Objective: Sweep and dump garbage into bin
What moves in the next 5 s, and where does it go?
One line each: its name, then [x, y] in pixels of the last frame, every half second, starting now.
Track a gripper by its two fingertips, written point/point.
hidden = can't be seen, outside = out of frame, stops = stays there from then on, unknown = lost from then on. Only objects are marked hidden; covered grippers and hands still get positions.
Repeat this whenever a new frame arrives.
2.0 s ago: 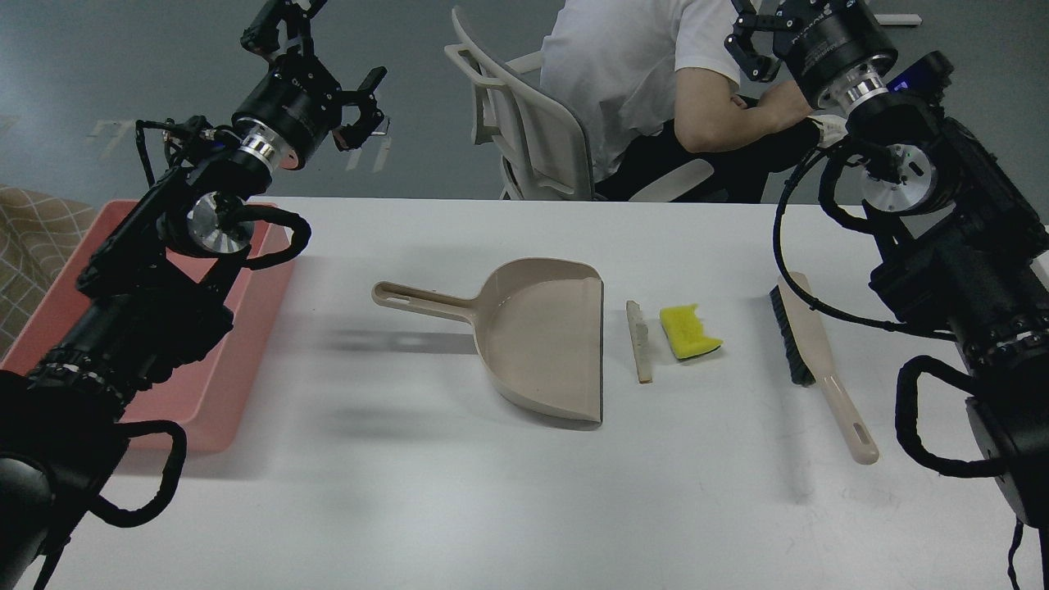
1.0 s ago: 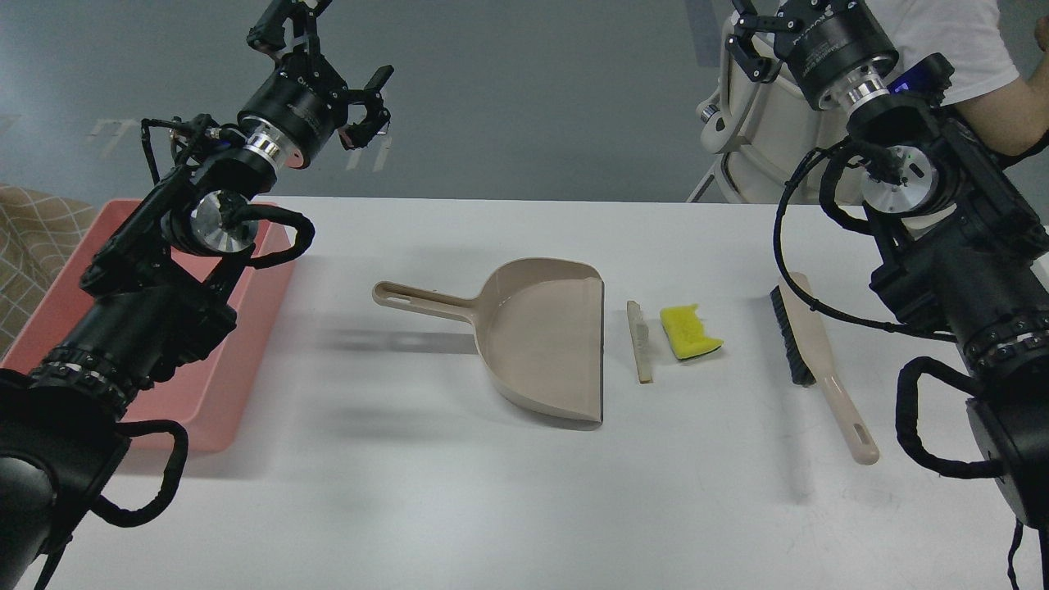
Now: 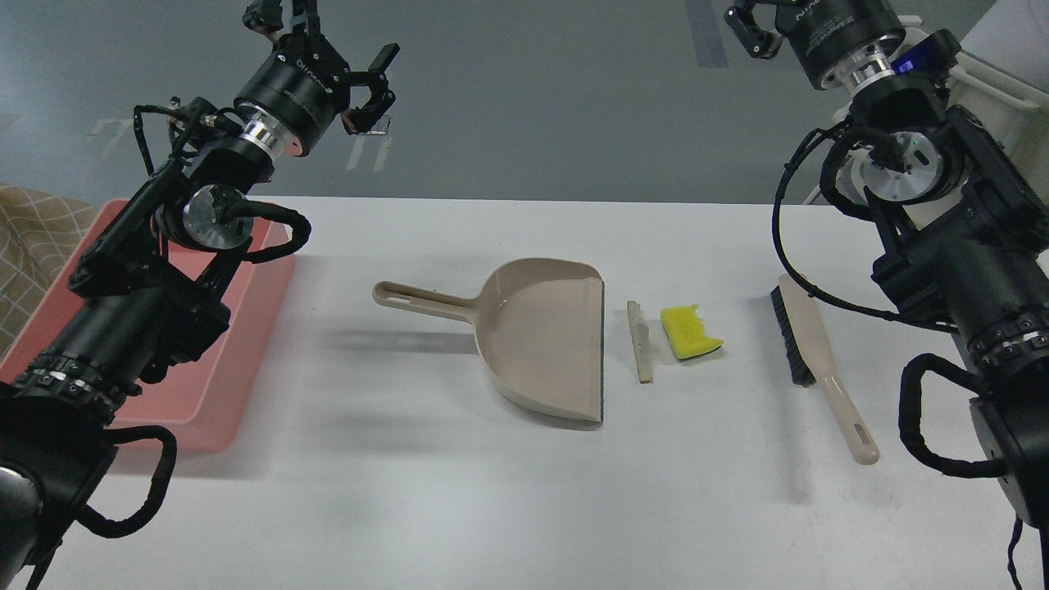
beige dustpan: [524, 334] [524, 334] [524, 334] [524, 334] [524, 334] [526, 329] [526, 328] [526, 328] [526, 328] [528, 323] [532, 296]
robot's left gripper: outside/[391, 43] [290, 35]/[350, 107] [322, 180]/[359, 242] [414, 284]/[418, 319] [435, 293]/[435, 327] [433, 275]/[434, 308] [438, 277]/[437, 313] [437, 268]/[435, 304] [436, 259]/[436, 283] [434, 251]/[434, 274] [434, 252]/[434, 266]
robot's right gripper: outside outside outside outside outside/[782, 1] outside/[798, 8] outside/[798, 11] outside/[798, 13] outside/[801, 19] stops

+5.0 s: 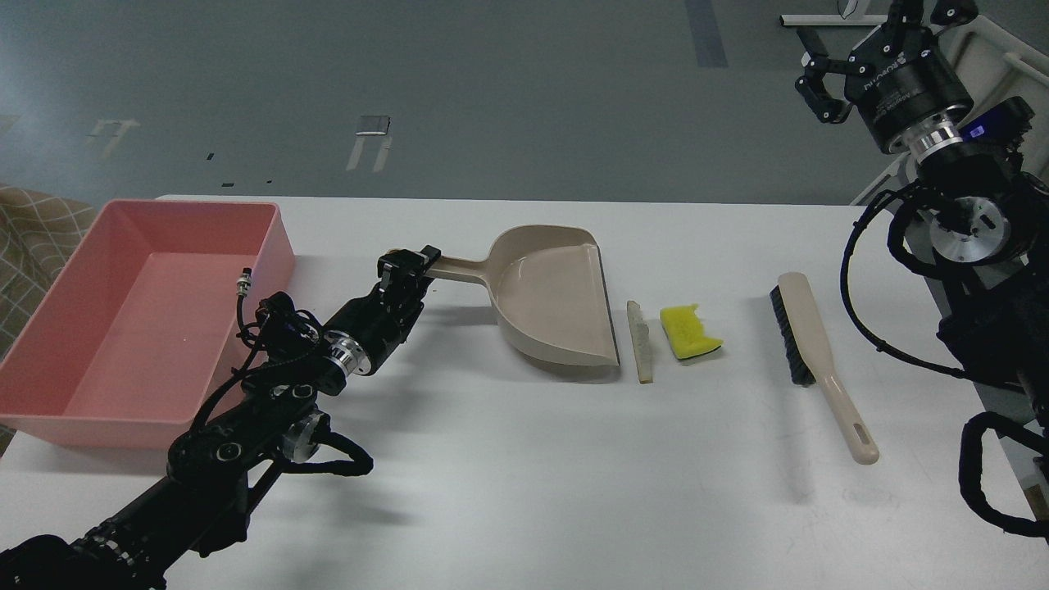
beige dustpan: [533, 293] [539, 267] [552, 261] [544, 294] [544, 303] [536, 306] stops
robot's left gripper: [434, 252]/[434, 266] [434, 249]/[434, 257] [438, 227]/[438, 233] [434, 251]/[433, 256] [437, 255]/[435, 260] [430, 263]/[429, 268] [427, 269]/[425, 275] stops
robot's right gripper: outside/[808, 23] outside/[809, 27] outside/[841, 19] outside/[937, 44] [951, 81]/[985, 118] [889, 186]/[937, 210] [889, 249]/[938, 273] [839, 316]/[887, 339] [827, 332]/[877, 353] [820, 373]/[875, 396] [808, 377]/[849, 395]

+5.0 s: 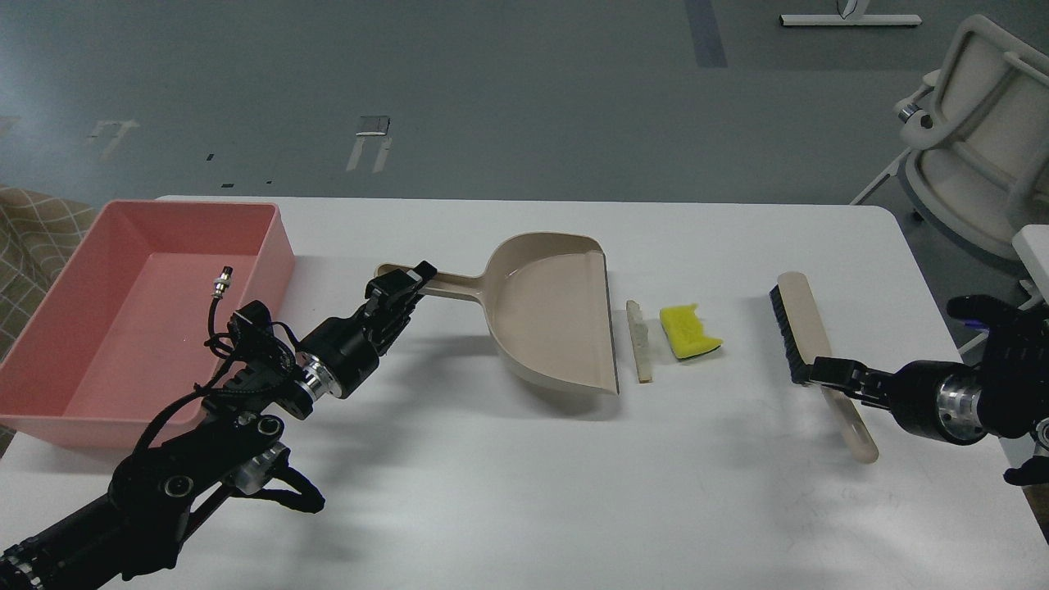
beige hand brush with black bristles: [816, 356] [816, 356] [816, 356] [823, 356] [813, 354] [823, 354] [821, 341] [773, 351] [679, 351] [593, 338] [717, 293]
yellow sponge piece: [688, 333] [688, 333] [688, 333] [688, 333] [688, 333] [688, 333] [688, 333] [688, 333] [631, 322] [538, 313] [550, 316]
triangular bread slice: [639, 341] [639, 341] [639, 341] [639, 341] [639, 341] [639, 341] [639, 341] [639, 341] [597, 335] [512, 333] [513, 328]
robot's right gripper: [808, 377]/[850, 396] [801, 379]/[838, 395] [802, 389]/[815, 394] [798, 385]/[828, 397] [801, 383]/[830, 395] [823, 382]/[833, 386] [822, 370]/[822, 370] [774, 382]/[774, 382] [680, 379]/[680, 379] [596, 371]/[596, 371] [717, 323]/[717, 323]

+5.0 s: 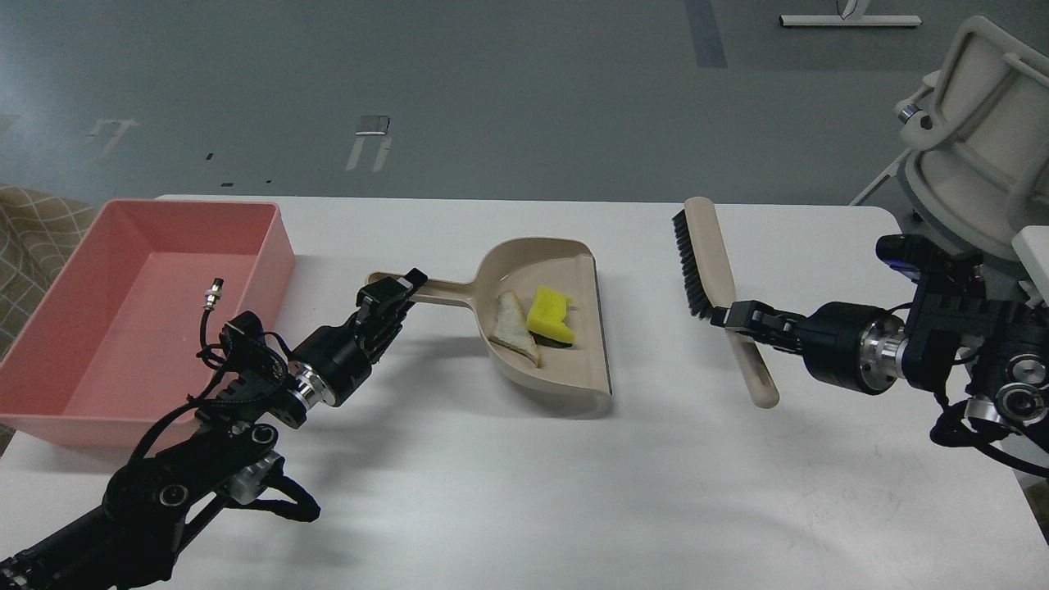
beige dustpan: [524, 311] [531, 298] [530, 294] [528, 292] [526, 287] [506, 266] [469, 232] [395, 205] [306, 185] [229, 175] [210, 177]
beige hand brush with black bristles: [720, 292] [826, 324] [854, 356] [859, 375] [839, 382] stops
yellow sponge piece: [551, 316] [559, 305] [559, 300] [557, 298] [554, 292] [535, 272] [497, 236] [431, 219] [349, 208] [280, 205] [261, 205]
triangular bread slice: [513, 328] [520, 316] [520, 312] [519, 310] [516, 306] [498, 286] [461, 253] [389, 232] [302, 217] [227, 210] [209, 211]
robot's left gripper: [420, 279]/[420, 284] [423, 271]/[423, 276] [423, 267]/[422, 272] [420, 265]/[420, 270] [419, 264]/[419, 269] [406, 249]/[406, 254] [353, 219]/[354, 225] [286, 164]/[288, 172] [156, 124]/[160, 134] [62, 144]/[66, 154] [50, 148]/[54, 158]
robot's right gripper: [721, 323]/[721, 323] [822, 350]/[822, 350] [869, 383]/[869, 383] [854, 396]/[878, 406] [839, 386]/[873, 402] [879, 248]/[929, 288] [863, 123]/[839, 194] [789, 167]/[749, 231] [793, 206]/[754, 268] [800, 189]/[757, 251] [824, 96]/[763, 157]

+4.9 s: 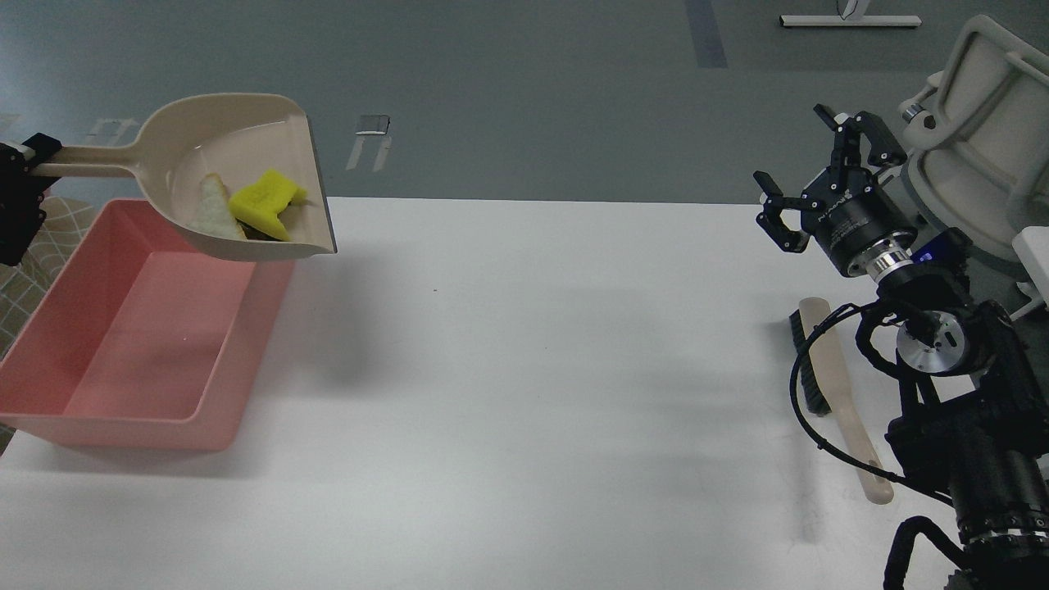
beige dustpan: [216, 175] [162, 190] [130, 213] [98, 237] [61, 235] [32, 186] [50, 99] [259, 116] [420, 211] [500, 283] [535, 342]
yellow sponge piece: [267, 203] [215, 216] [191, 242] [167, 268] [185, 287] [195, 347] [194, 360] stops
triangular bread slice: [215, 210] [162, 225] [137, 248] [112, 271] [124, 279] [219, 296] [229, 300] [226, 300] hidden hidden [226, 300]
robot's left gripper: [49, 146]/[53, 156] outside outside outside outside outside outside [89, 47]/[92, 56] [286, 163]/[287, 170] [402, 232]/[401, 238] [447, 288]/[444, 294]
robot's right gripper: [822, 104]/[763, 165] [821, 79]/[757, 140] [823, 72]/[758, 132] [829, 76]/[765, 136] [832, 79]/[768, 139] [825, 90]/[764, 150] [850, 88]/[788, 149] [885, 60]/[818, 124] outside/[811, 67] outside/[813, 61] [899, 2]/[817, 67]

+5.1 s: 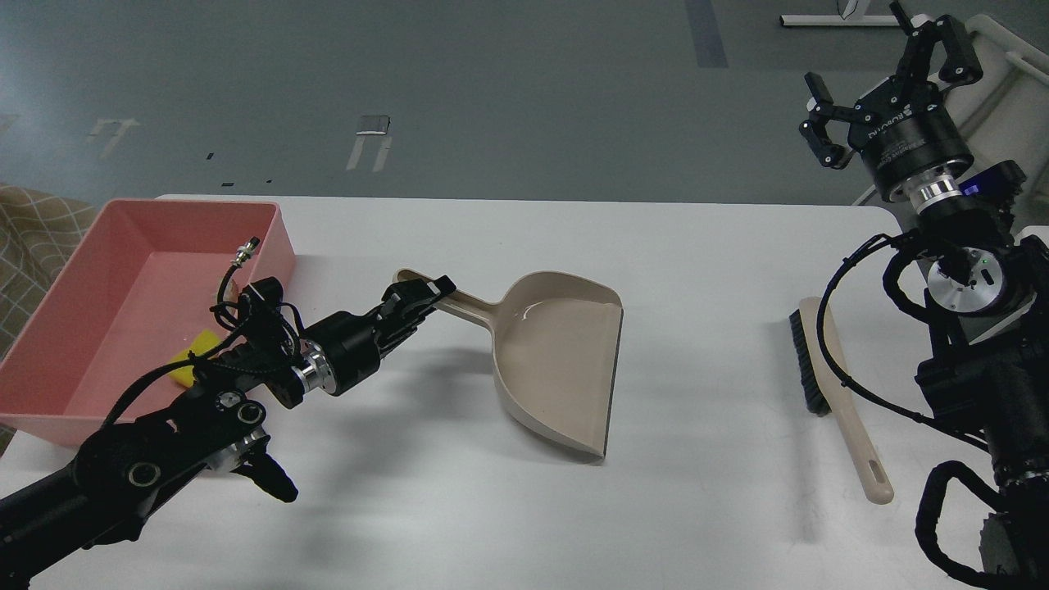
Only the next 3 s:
robot's left gripper: [448, 288]/[445, 293] [441, 280]/[433, 295] [424, 270]/[410, 297] [349, 247]/[334, 278] [258, 102]/[265, 158] [215, 4]/[263, 68] [281, 11]/[336, 70]
robot's right gripper: [899, 4]/[817, 69] [903, 5]/[821, 71] [903, 8]/[821, 73] [909, 21]/[827, 85] outside/[819, 66] outside/[777, 3] outside/[785, 16]

